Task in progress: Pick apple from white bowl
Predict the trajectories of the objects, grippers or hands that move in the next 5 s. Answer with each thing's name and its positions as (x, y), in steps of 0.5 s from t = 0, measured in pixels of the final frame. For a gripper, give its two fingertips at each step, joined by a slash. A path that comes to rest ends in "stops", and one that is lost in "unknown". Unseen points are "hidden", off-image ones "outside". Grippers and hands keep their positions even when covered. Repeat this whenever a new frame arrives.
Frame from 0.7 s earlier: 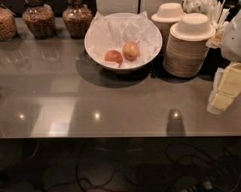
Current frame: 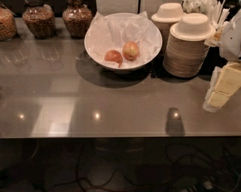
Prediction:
robot gripper: (208, 109)/(206, 43) (182, 96)/(191, 37) (161, 81)/(176, 24) (143, 67)/(160, 11) (130, 58)/(144, 6) (129, 58)/(140, 7) (128, 57)/(135, 8) (126, 52)/(129, 22) (127, 57)/(129, 26) (129, 61)/(132, 31) (129, 62)/(132, 34)

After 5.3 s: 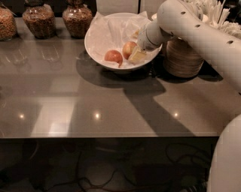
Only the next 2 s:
robot gripper: (129, 62)/(132, 36) (129, 61)/(131, 39) (130, 60)/(132, 40) (132, 60)/(134, 39) (134, 60)/(136, 39)

